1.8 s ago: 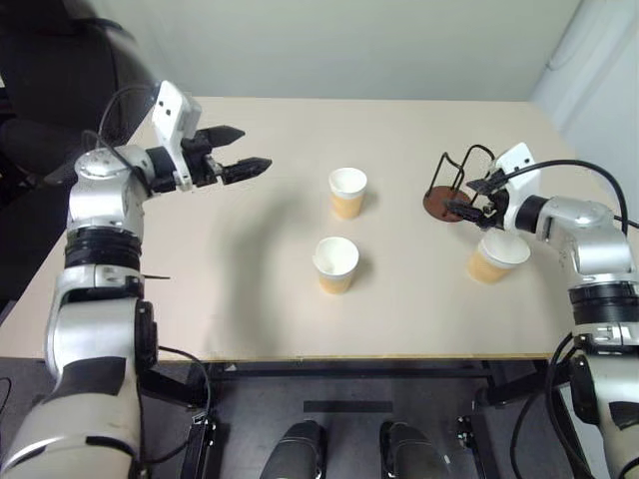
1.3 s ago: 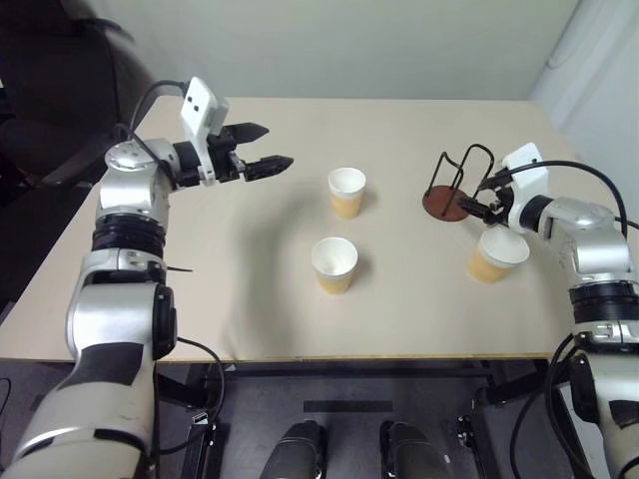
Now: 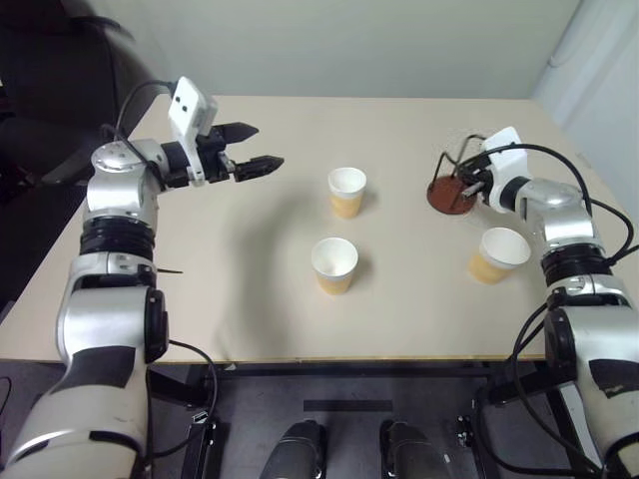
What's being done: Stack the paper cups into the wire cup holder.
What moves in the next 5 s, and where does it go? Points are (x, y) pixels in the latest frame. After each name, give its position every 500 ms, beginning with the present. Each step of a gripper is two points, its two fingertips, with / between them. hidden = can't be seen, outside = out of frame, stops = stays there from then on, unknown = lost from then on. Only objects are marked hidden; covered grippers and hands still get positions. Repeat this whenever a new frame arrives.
wire cup holder with brown base: (458, 178) (442, 189) (425, 218) (413, 230) (405, 234) stops
left gripper: (260, 130)/(285, 160) (262, 132)/(287, 162) (267, 135)/(291, 165) (269, 137)/(292, 166) (270, 137)/(293, 167) (272, 137)/(295, 167) (284, 138)/(306, 169) (309, 161)/(319, 193) (323, 173)/(328, 205) (334, 179)/(337, 212) (340, 179)/(342, 212)
right gripper: (457, 169)/(456, 175) (446, 178)/(444, 184) (431, 208)/(429, 214) (420, 221)/(417, 226) (412, 228)/(409, 233) (415, 228)/(408, 243) (431, 207)/(415, 236) (450, 172)/(429, 200) (458, 154)/(437, 186) (464, 143)/(445, 178) (469, 146)/(451, 182)

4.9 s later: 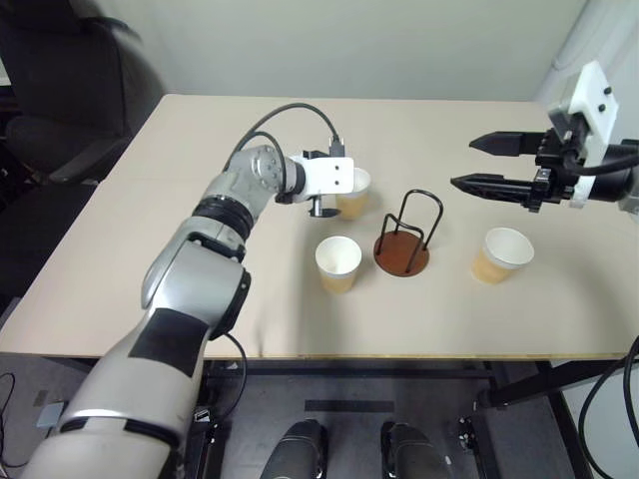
white and orange paper cup: (351, 193) (351, 193) (351, 193) (351, 193) (348, 189) (364, 170) (400, 160) (407, 175) (415, 190) (419, 207) (411, 236)
left gripper: (339, 179)/(341, 212) (343, 181)/(344, 214) (348, 185)/(347, 218) (351, 189)/(350, 214) (348, 187)/(347, 203) (367, 171)/(365, 190) (401, 160)/(398, 179) (407, 173)/(404, 193) (413, 187)/(410, 208) (419, 201)/(410, 221) (459, 141)/(450, 193)
right gripper: (468, 145)/(450, 181) (473, 153)/(455, 189) (477, 156)/(459, 192) (483, 157)/(463, 193) (494, 156)/(473, 193) (517, 166)/(498, 203) (537, 183)/(521, 218) (551, 185)/(534, 220) (564, 187)/(546, 222) (563, 188)/(546, 222) (552, 195)/(535, 229)

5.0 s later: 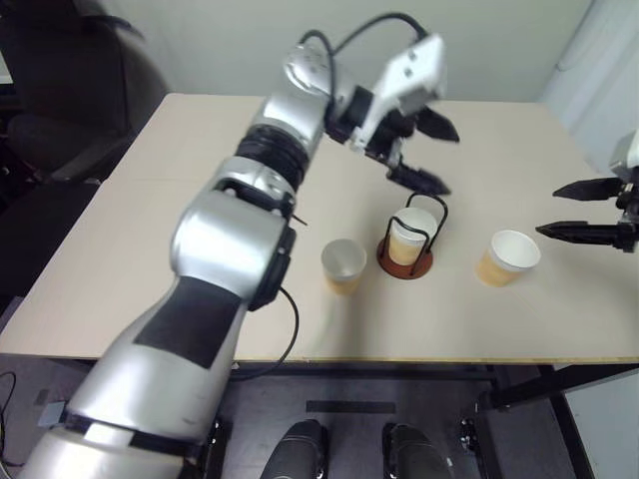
white and orange paper cup: (411, 236) (411, 236) (411, 235) (408, 234) (405, 234) (405, 234) (405, 234) (405, 234) (405, 236) (404, 243) (404, 246)
white and orange paper cup: (508, 257) (508, 257) (504, 257) (502, 256) (499, 254) (491, 245) (480, 214) (446, 192) (428, 193) (416, 213) (409, 236)
left gripper: (459, 141)/(450, 193) (371, 141)/(377, 174) (353, 164)/(352, 199) (346, 182)/(342, 218) (340, 179)/(336, 216) (326, 172)/(325, 210) (322, 165)/(322, 203) (327, 164)/(327, 203) stops
right gripper: (552, 195)/(535, 229) (520, 204)/(504, 236) (512, 222)/(499, 253) (497, 239)/(489, 271) (497, 245)/(491, 273) (492, 240)/(486, 258) (483, 213)/(478, 226) (450, 195)/(445, 207) (429, 196)/(426, 210) (412, 214)/(415, 230) (402, 217)/(406, 244)

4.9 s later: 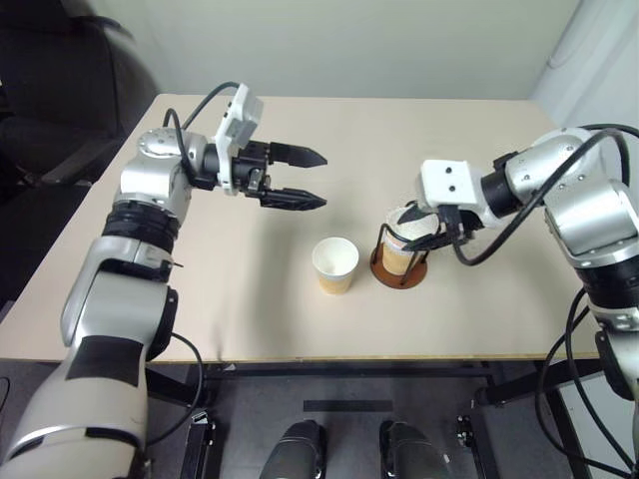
white and orange paper cup: (403, 246) (404, 246) (405, 246) (406, 246) (408, 246) (409, 247) stops
white and orange paper cup: (408, 236) (409, 236) (410, 237) (410, 237) (412, 237) (413, 238) (418, 240) (422, 241) (419, 241) stops
white and orange paper cup: (336, 264) (336, 264) (336, 264) (336, 264) (330, 265) (334, 235) (377, 191) (410, 182) (431, 177) (431, 199) (426, 210)
left gripper: (329, 163)/(327, 202) (336, 187)/(332, 224) (344, 210)/(337, 247) (348, 236)/(340, 262) (340, 242)/(340, 249) (345, 209)/(345, 218) (392, 162)/(391, 172) (426, 150)/(425, 161) (449, 145)/(448, 157) (449, 167)/(447, 179) (444, 179)/(440, 194)
right gripper: (396, 223)/(401, 249) (427, 197)/(425, 225) (457, 171)/(449, 202) (489, 149)/(475, 182) (524, 149)/(508, 179) (533, 176)/(518, 203) (551, 176)/(535, 204) (569, 180)/(552, 208) (575, 180)/(558, 207) (580, 179)/(562, 207) (581, 180)/(563, 208)

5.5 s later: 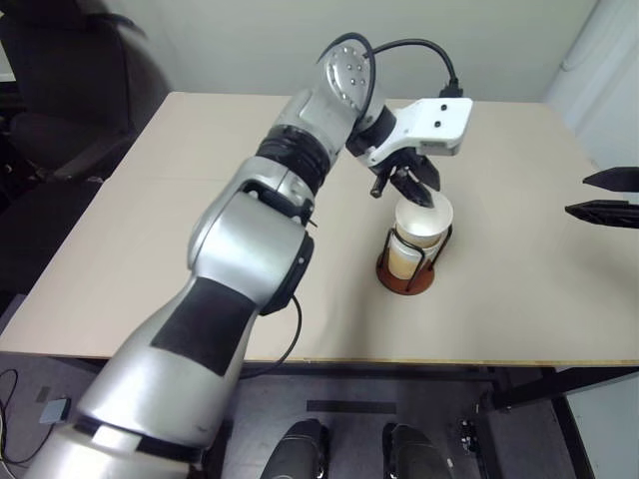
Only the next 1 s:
white and orange paper cup: (422, 222) (417, 232) (416, 234)
left gripper: (439, 191)/(433, 208) (433, 158)/(429, 198) (349, 160)/(353, 193)
right gripper: (582, 181)/(564, 209) (557, 196)/(543, 224) (518, 209)/(509, 237)

